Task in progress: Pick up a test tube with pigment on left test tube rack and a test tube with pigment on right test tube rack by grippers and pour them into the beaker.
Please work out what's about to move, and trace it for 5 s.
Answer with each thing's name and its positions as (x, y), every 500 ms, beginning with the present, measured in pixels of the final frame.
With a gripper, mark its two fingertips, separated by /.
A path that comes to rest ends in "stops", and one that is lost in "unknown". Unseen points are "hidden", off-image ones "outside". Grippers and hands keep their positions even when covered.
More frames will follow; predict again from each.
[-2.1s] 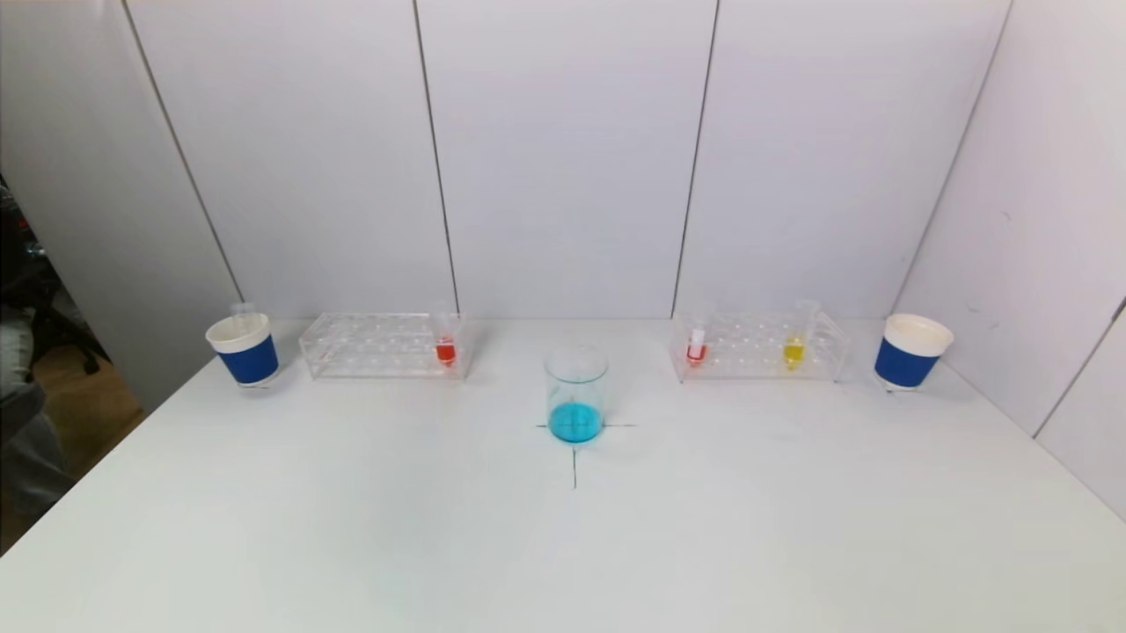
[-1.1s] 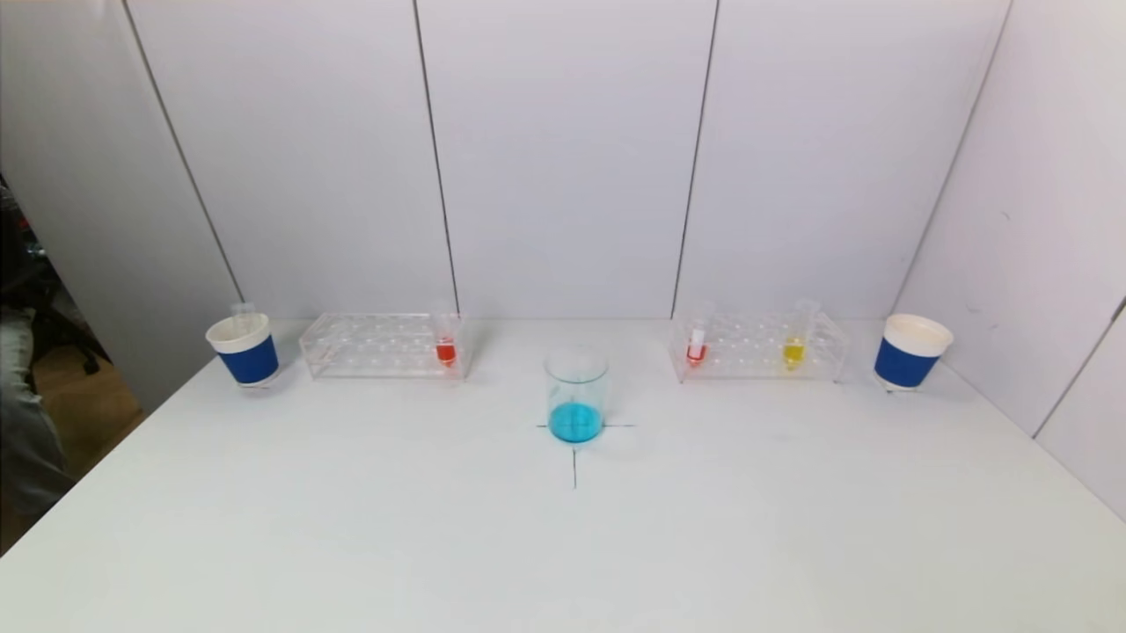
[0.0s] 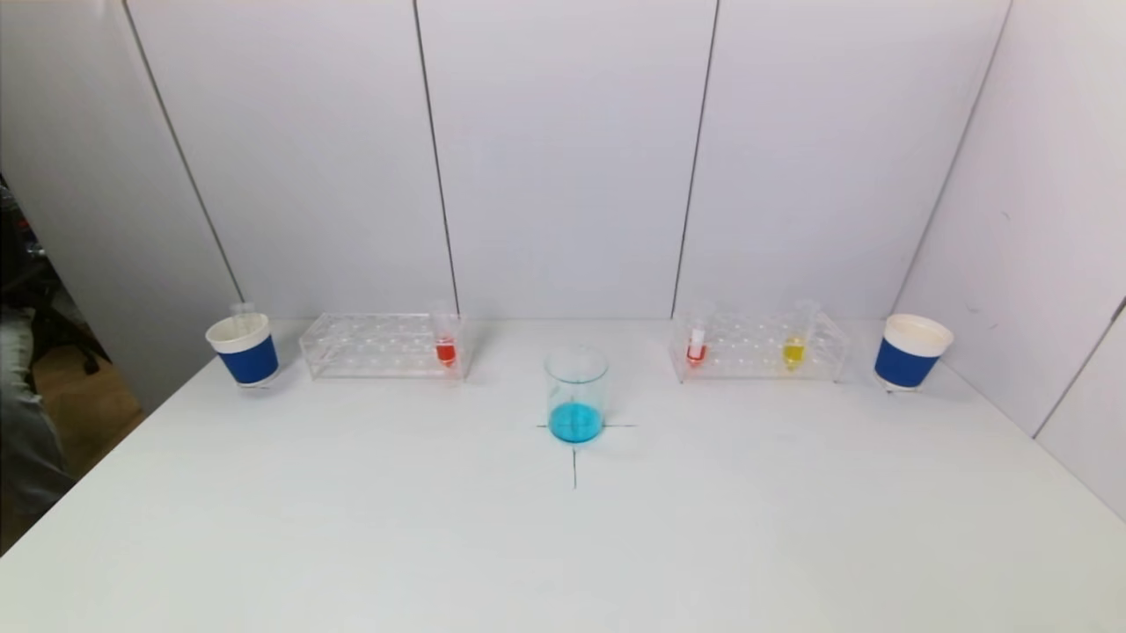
robot's right gripper: outside outside outside outside outside outside outside (971, 336)/(1091, 327) (876, 331)/(973, 330) (826, 339)/(907, 346) (809, 334)/(885, 341)

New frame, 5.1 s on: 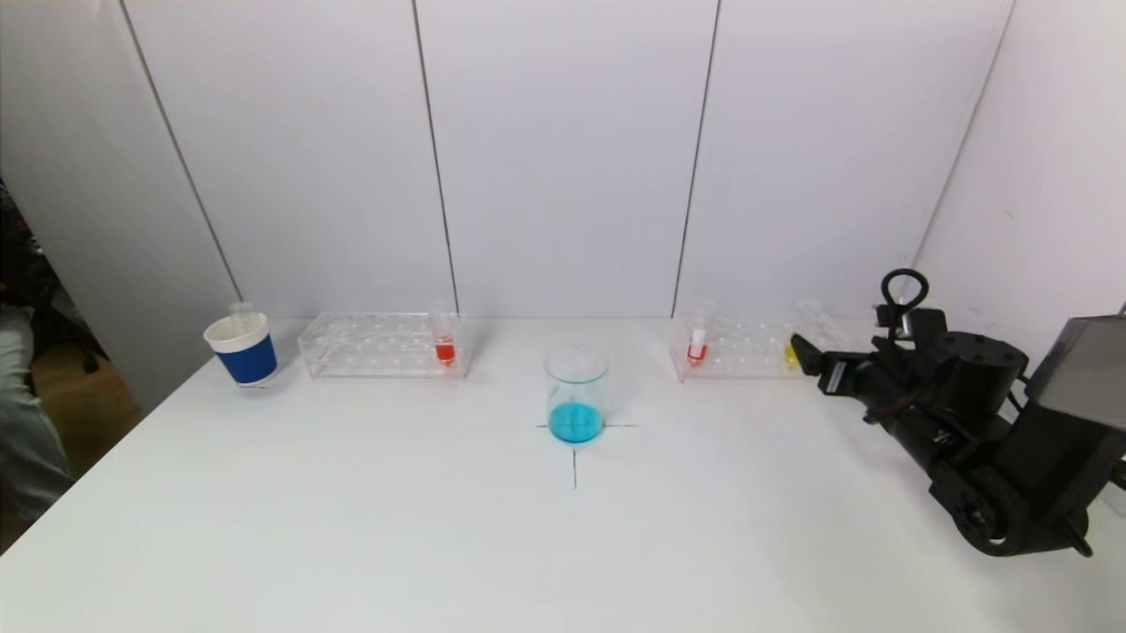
robot's right gripper: (807, 333)/(883, 340) (799, 325)/(871, 332) (793, 313)/(864, 320) (788, 308)/(857, 315) (781, 306)/(849, 312) (778, 304)/(844, 310) (775, 306)/(841, 312) (774, 307)/(839, 313) (773, 308)/(839, 313) (774, 309)/(836, 313) (796, 310)/(815, 311)

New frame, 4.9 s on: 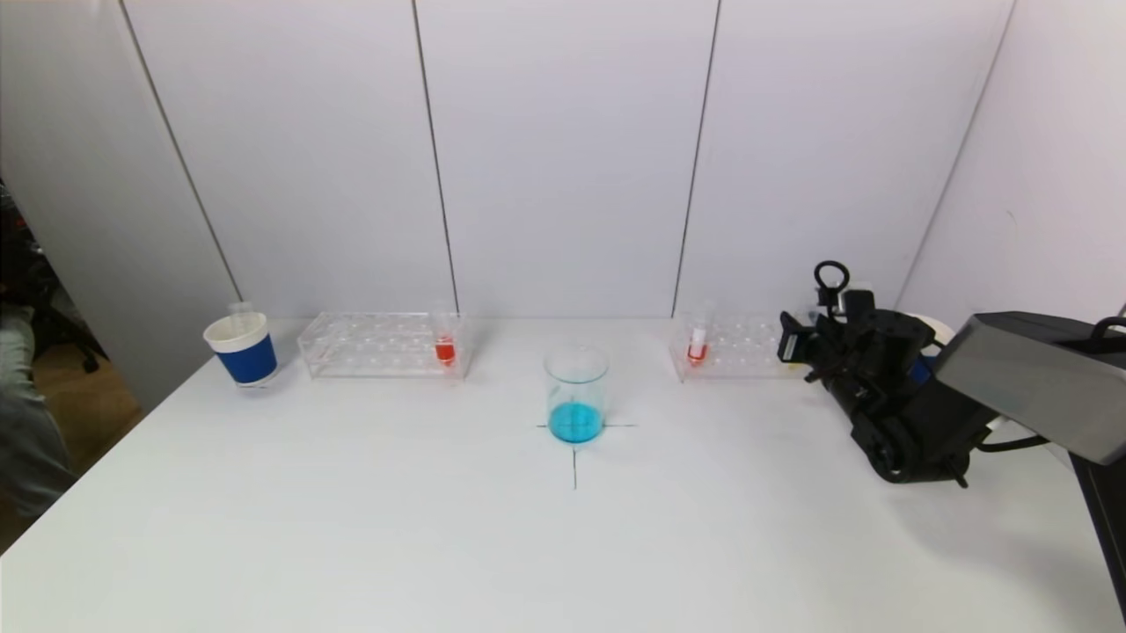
test tube with yellow pigment: (799, 336) (799, 336) (803, 327) (808, 318) (821, 297) (836, 272) (836, 240) (794, 188) (721, 169) (684, 180) (653, 207)
robot's right gripper: (790, 310)/(820, 311) (796, 310)/(815, 311) (797, 307)/(816, 309) (805, 293)/(825, 294) (815, 269)/(835, 270) (832, 238)/(853, 238) (828, 214)/(850, 213) (777, 158)/(800, 153) (702, 130)/(724, 123) (653, 152)/(669, 139) (622, 202)/(631, 182)

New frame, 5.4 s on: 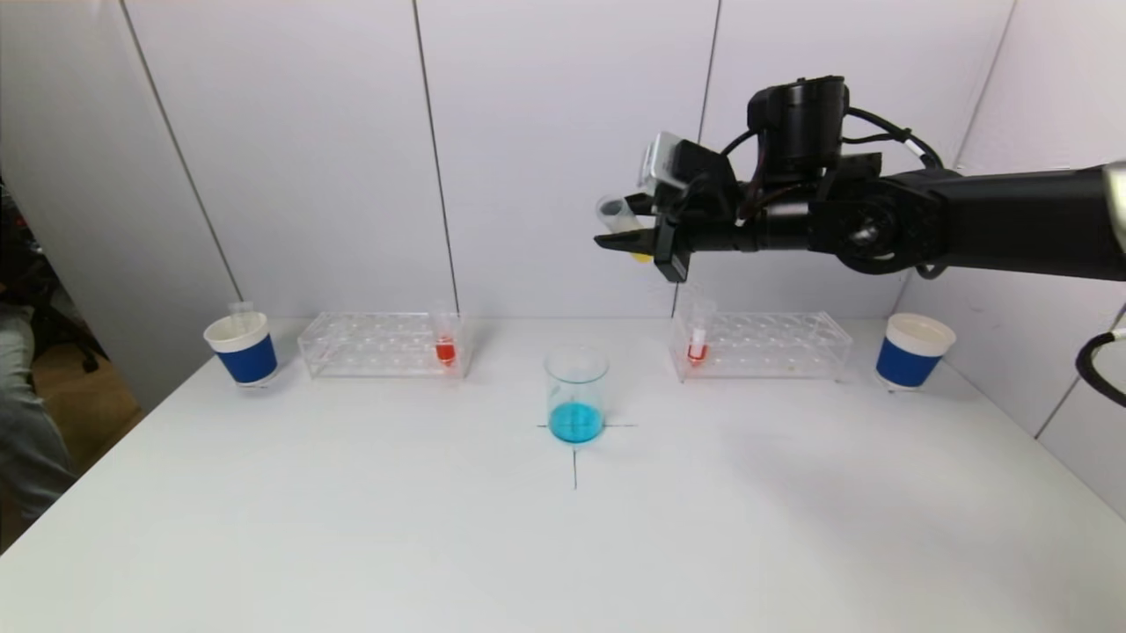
test tube with yellow pigment: (628, 230) (613, 248) (614, 261) (616, 271) (617, 281) (617, 285) (616, 287) (616, 290) (615, 288) stops
robot's right gripper: (597, 225)/(603, 203) (580, 252)/(583, 229) (589, 262)/(590, 240) (591, 271)/(591, 249) (594, 281)/(592, 260) (595, 280)/(593, 260) (593, 283)/(591, 262) (592, 287)/(590, 266) (592, 286)/(589, 266) stops

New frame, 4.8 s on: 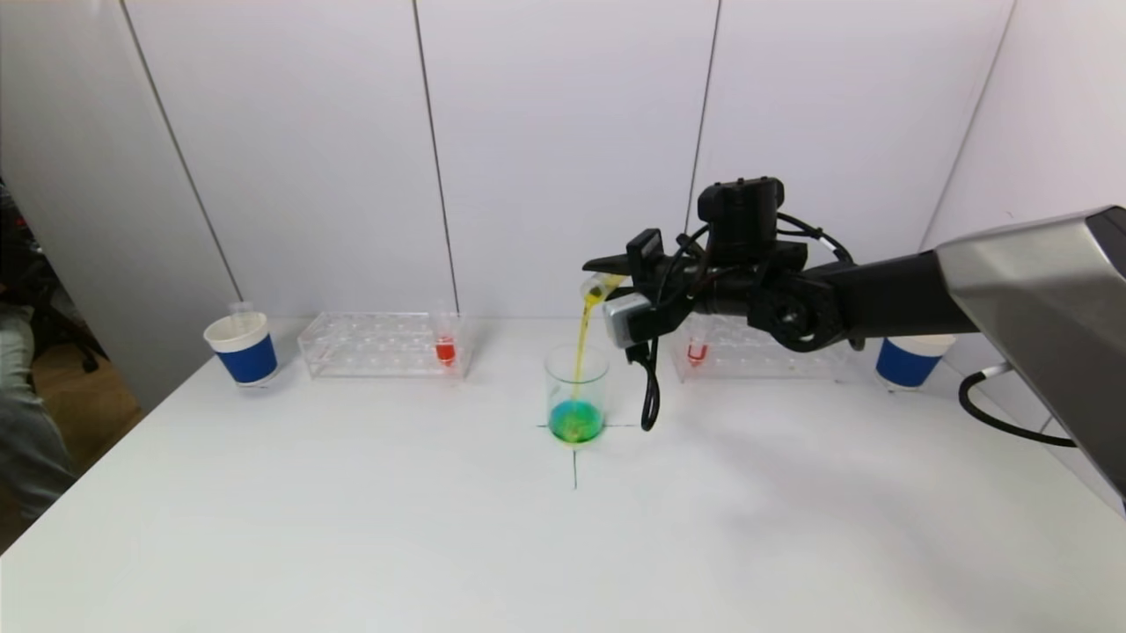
test tube with yellow pigment: (614, 281) (614, 279) (617, 278) (617, 279) (617, 279) (617, 278) (609, 274) (611, 247) (644, 185) (710, 150) (851, 115)
robot's right gripper: (593, 278)/(589, 259) (595, 277)/(589, 258) (599, 277)/(593, 259) (598, 281)/(591, 264) (598, 280)/(590, 264) (598, 277)/(589, 261) (588, 273)/(583, 253) (589, 244)/(591, 220) (614, 165)/(629, 146) (693, 124)/(716, 117) (834, 71)/(861, 69)

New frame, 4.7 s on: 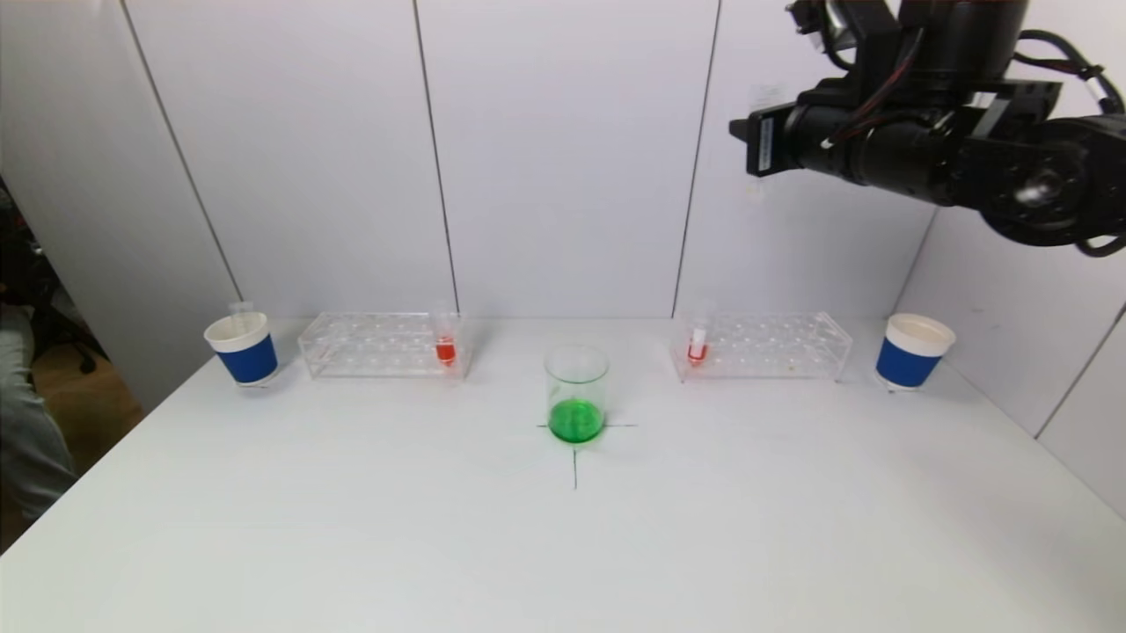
test tube with yellow pigment: (762, 142) (929, 91) (998, 109) (1017, 168) (979, 222) (958, 252) (941, 280) (925, 306) (921, 313) (918, 317) (917, 327)
robot's right gripper: (749, 110)/(774, 106) (907, 54)/(936, 54) (987, 79)/(1018, 82) (1009, 144)/(1039, 148) (976, 191)/(1003, 196) (942, 241)/(966, 246) (935, 266)/(958, 271) (934, 281)/(956, 285) stops

